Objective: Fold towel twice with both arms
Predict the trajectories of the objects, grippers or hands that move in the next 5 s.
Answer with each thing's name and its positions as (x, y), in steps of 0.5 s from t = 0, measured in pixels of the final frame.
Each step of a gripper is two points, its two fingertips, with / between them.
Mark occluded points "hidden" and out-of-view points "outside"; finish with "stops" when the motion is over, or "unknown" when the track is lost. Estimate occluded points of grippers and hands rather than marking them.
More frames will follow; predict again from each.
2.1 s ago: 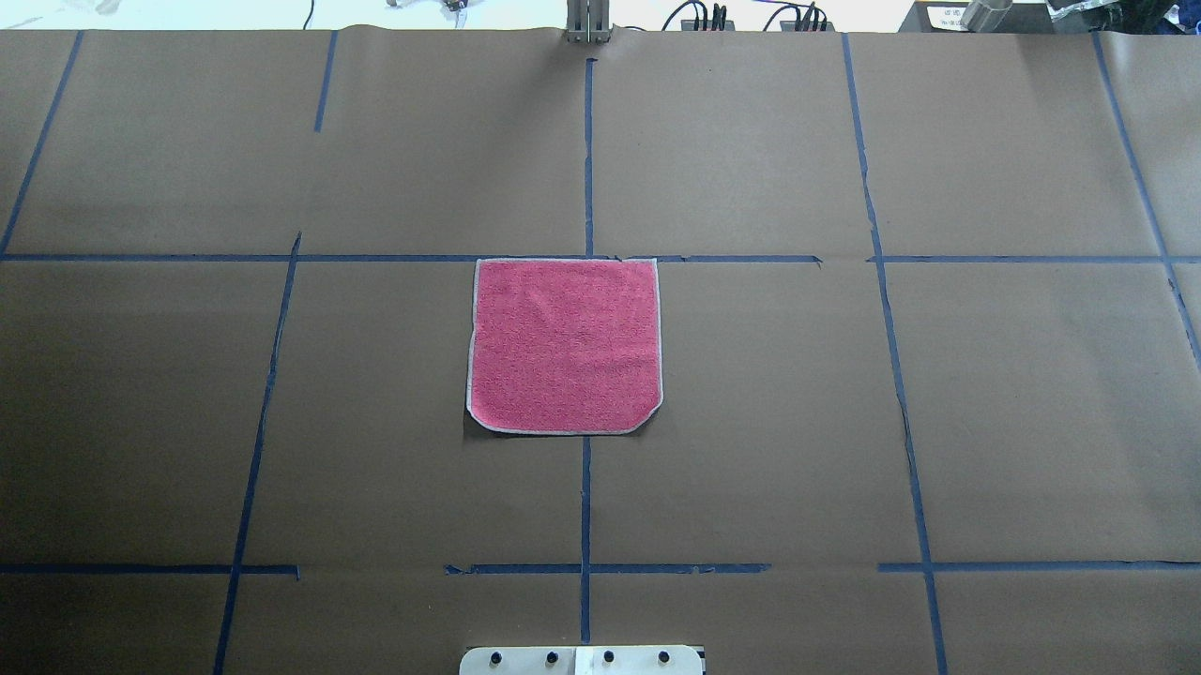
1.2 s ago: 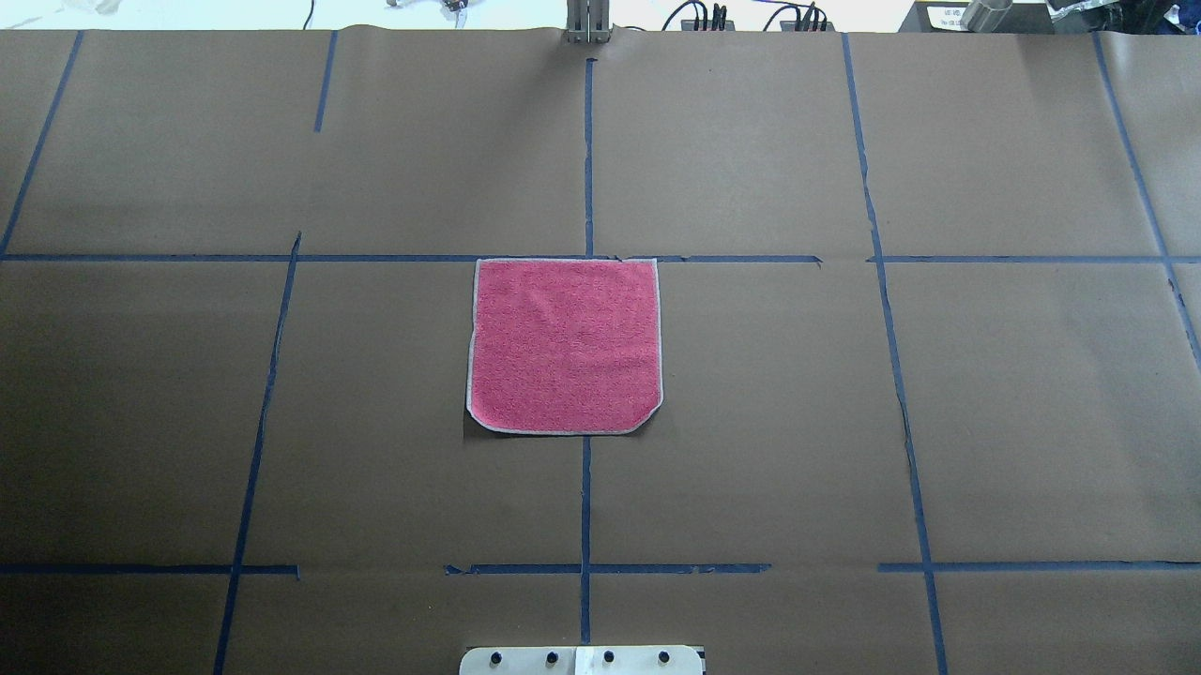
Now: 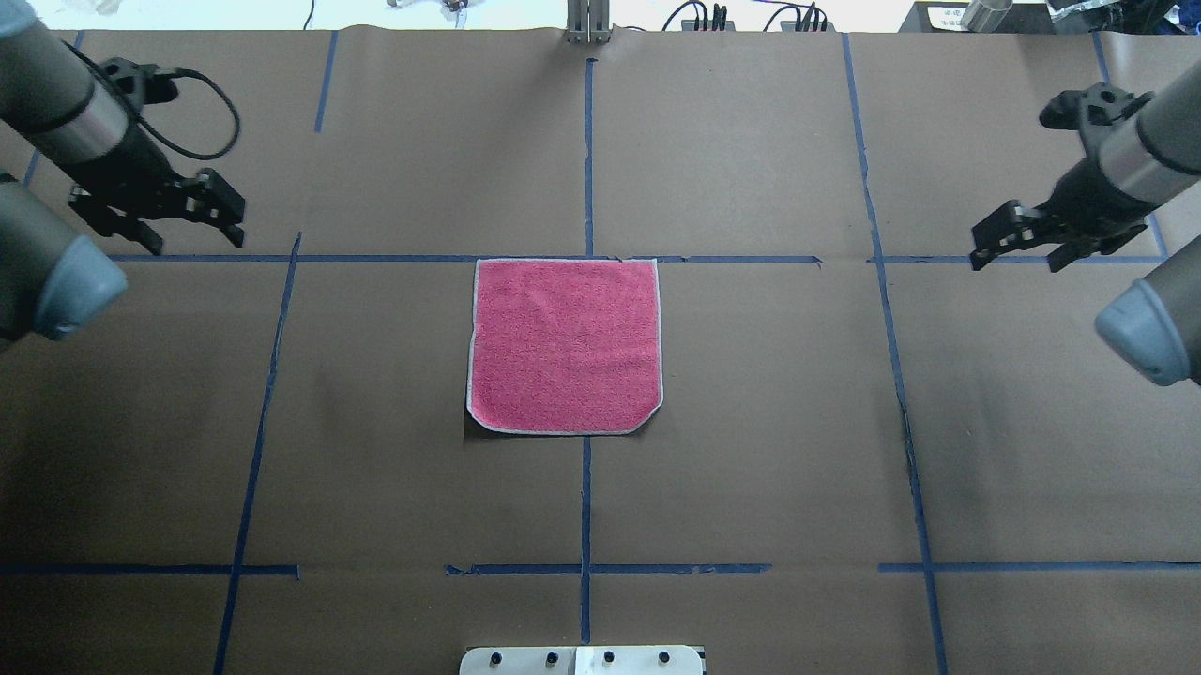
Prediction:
robot's left gripper: (159, 249)/(234, 243) (312, 302)/(385, 282) (388, 360)/(456, 328) (419, 407)/(486, 369) (425, 436)/(490, 395) (423, 437)/(487, 396) (428, 431)/(489, 391) (434, 429)/(494, 390) (443, 427)/(489, 398) (456, 432)/(491, 410) (469, 426)/(482, 418)
robot's right gripper: (975, 265)/(1046, 266) (794, 307)/(867, 324) (684, 367)/(755, 393) (646, 382)/(715, 409) (624, 361)/(691, 391) stops

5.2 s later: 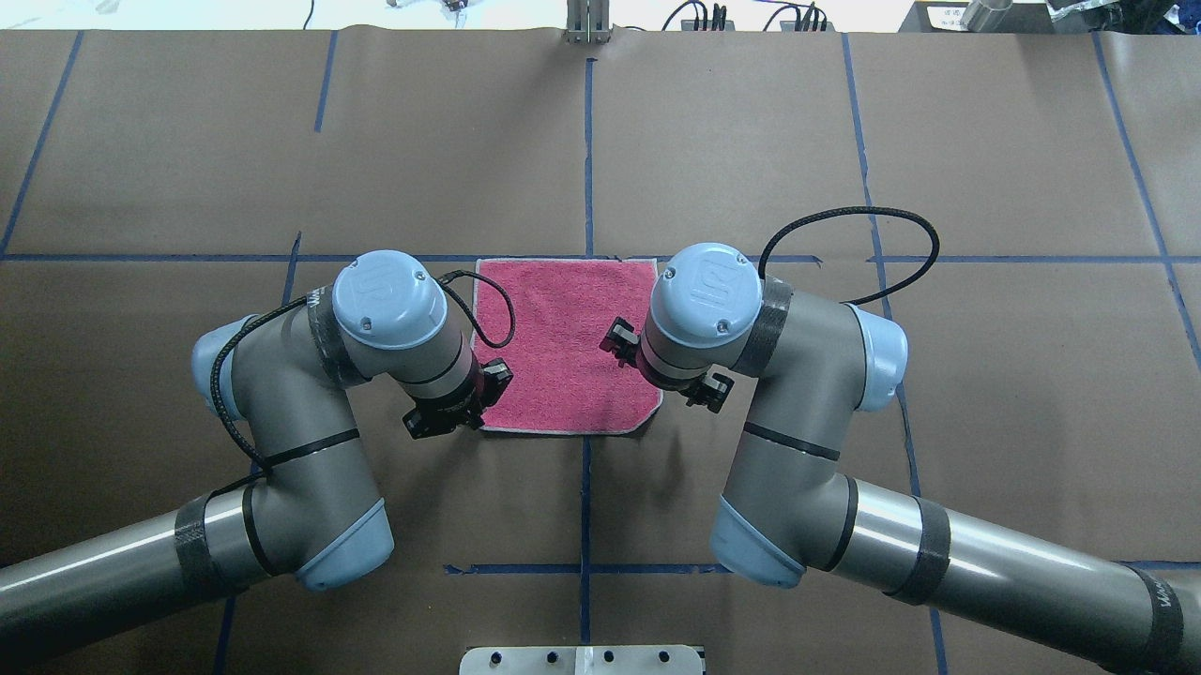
pink and gray towel: (565, 347) (565, 347) (565, 347) (565, 347) (565, 347) (565, 347) (565, 347) (565, 345) (563, 348) (556, 359) (545, 376)
robot's left gripper: (472, 424)/(479, 420) (476, 422)/(476, 421) (476, 422)/(476, 421) (476, 421)/(476, 421) (475, 421)/(476, 421) (475, 421)/(476, 421) (476, 420)/(476, 420) (475, 420)/(476, 419) (476, 419)/(477, 418) (470, 434)/(471, 434) (463, 450)/(464, 449)
robot's right gripper: (627, 362)/(689, 397) (625, 370)/(686, 405) (619, 406)/(679, 442) (625, 400)/(684, 437) (623, 396)/(680, 431) (629, 401)/(669, 426) (647, 414)/(650, 416) (649, 412)/(649, 413) (646, 403)/(647, 403) (641, 414)/(642, 415) (635, 427)/(635, 427)

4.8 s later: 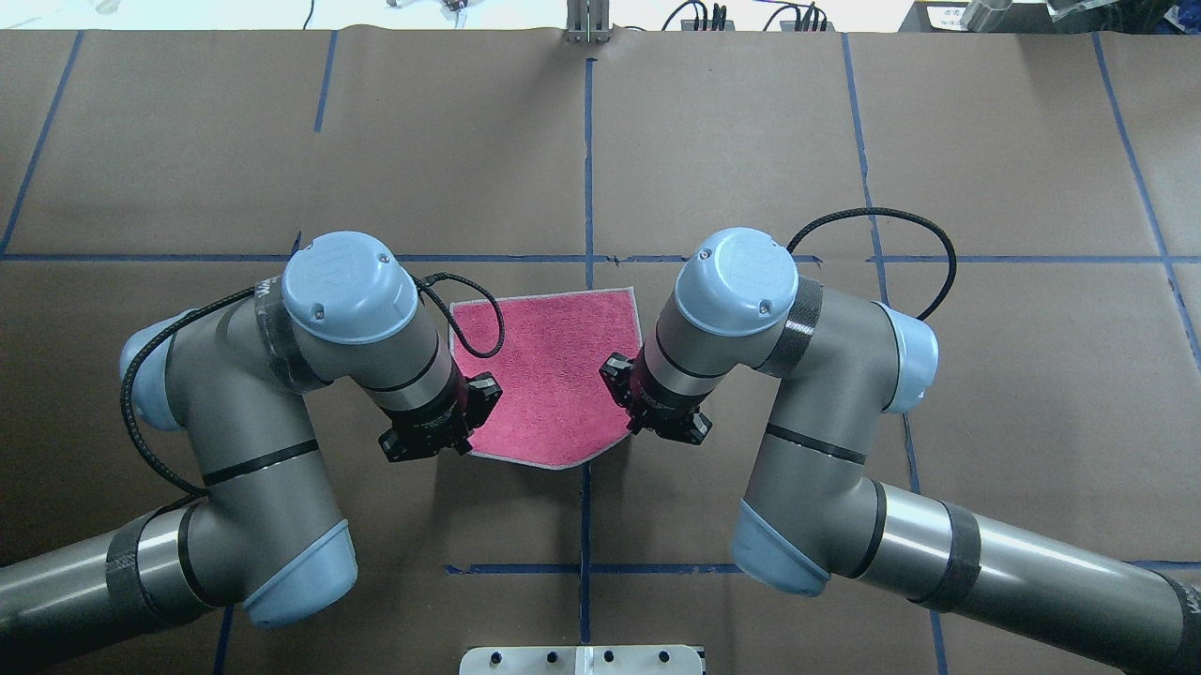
pink and gray towel: (546, 375) (544, 377) (547, 364) (546, 356) (546, 355) (546, 353) (546, 349) (546, 345) (544, 342) stops
robot's left gripper: (463, 446)/(464, 445) (465, 451)/(465, 450) (462, 428)/(463, 428) (456, 399)/(457, 398) (458, 387)/(458, 386) (456, 370)/(457, 370) (462, 352)/(463, 351) (458, 336)/(459, 335) (454, 322)/(455, 321) (458, 318)/(463, 313) (430, 316)/(472, 273)
robot's right gripper: (636, 425)/(636, 425) (639, 416)/(640, 417) (648, 400)/(648, 401) (644, 381)/(645, 381) (630, 361)/(631, 362) (633, 345)/(633, 345) (634, 334)/(635, 335) (626, 318)/(627, 319) (624, 308)/(625, 308) (620, 298)/(622, 299) (628, 230)/(668, 264)

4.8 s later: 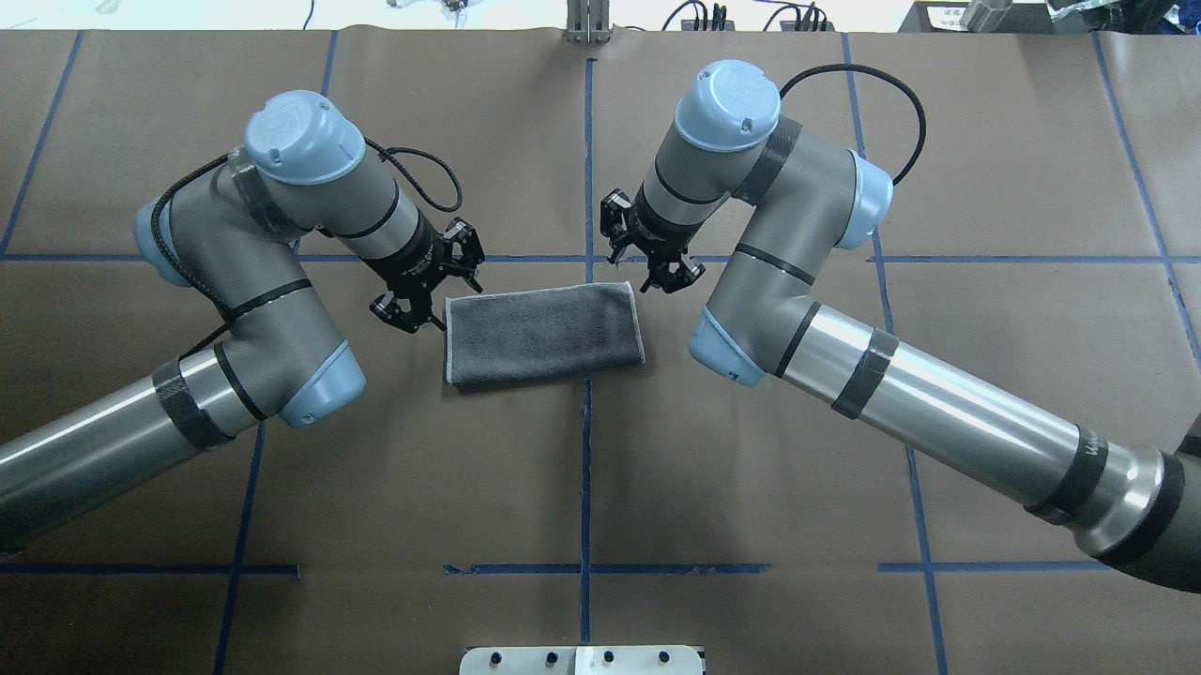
robot's left gripper: (444, 322)/(473, 291) (408, 302)/(463, 255) (393, 305)/(456, 272) (418, 354)/(481, 327) (417, 367)/(479, 341) (429, 372)/(479, 352) (431, 376)/(479, 358) (441, 383)/(477, 369) (452, 383)/(473, 374) (465, 378)/(466, 378) (467, 373)/(468, 373)
robot's right gripper: (620, 259)/(646, 282) (667, 203)/(721, 246) (760, 231)/(824, 258) (868, 253)/(935, 263) (1011, 261)/(1080, 256) (1060, 253)/(1130, 244) (1061, 248)/(1131, 240) (1060, 248)/(1129, 240) (1058, 248)/(1128, 241) (1061, 247)/(1130, 239) (1072, 239)/(1142, 233)

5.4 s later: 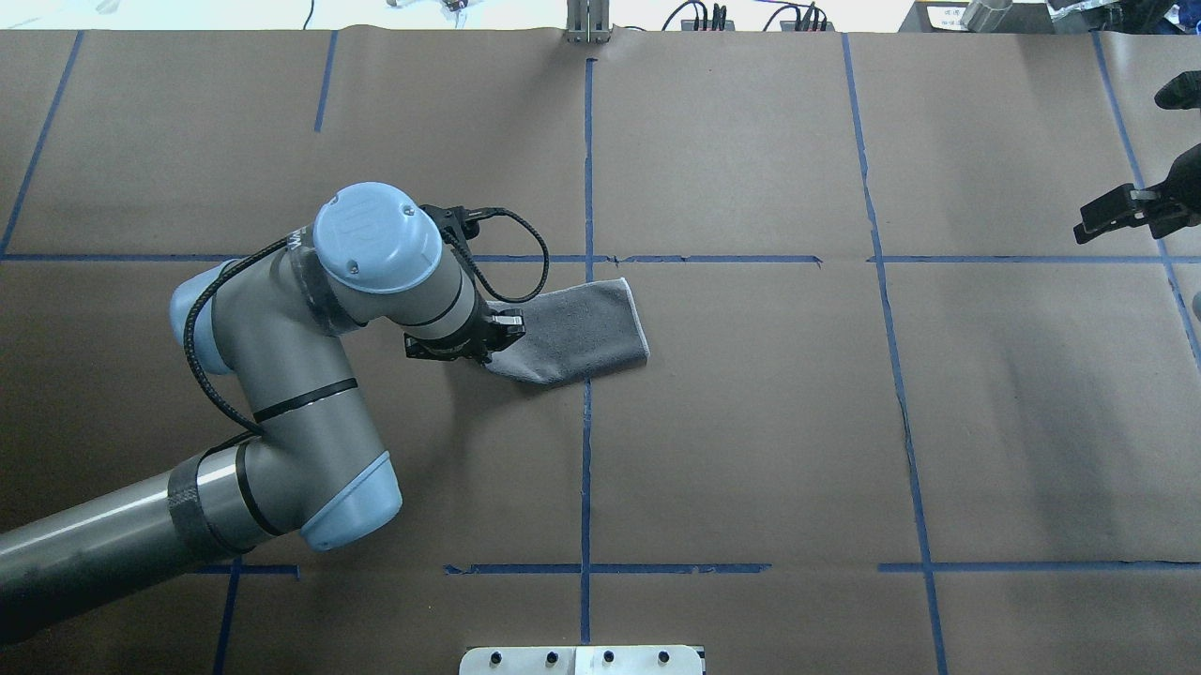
pink and gray towel: (557, 334) (574, 331) (589, 328) stops
robot's left gripper: (483, 357)/(484, 357) (534, 326)/(535, 326) (594, 313)/(595, 313) (624, 325)/(625, 325) (636, 325)/(638, 326) (623, 315)/(654, 328) (601, 272)/(670, 297) (453, 204)/(529, 223) (193, 137)/(268, 155) outside/(43, 168) outside
robot's right gripper: (1079, 237)/(1150, 232) (1085, 237)/(1156, 234) (1090, 239)/(1160, 236) (1099, 242)/(1169, 240) (1103, 242)/(1173, 241) (1106, 240)/(1176, 240) (1117, 227)/(1186, 228) (1166, 207)/outside outside outside outside

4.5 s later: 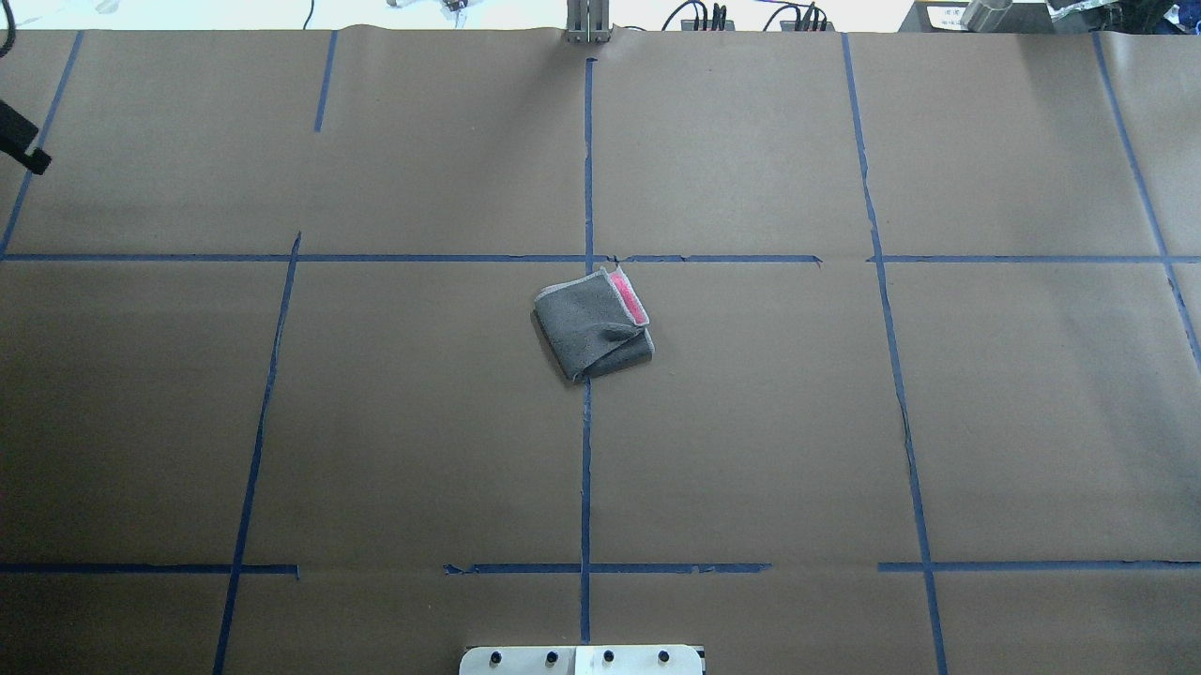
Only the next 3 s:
robot's left gripper: outside/(46, 167) outside outside outside outside outside outside

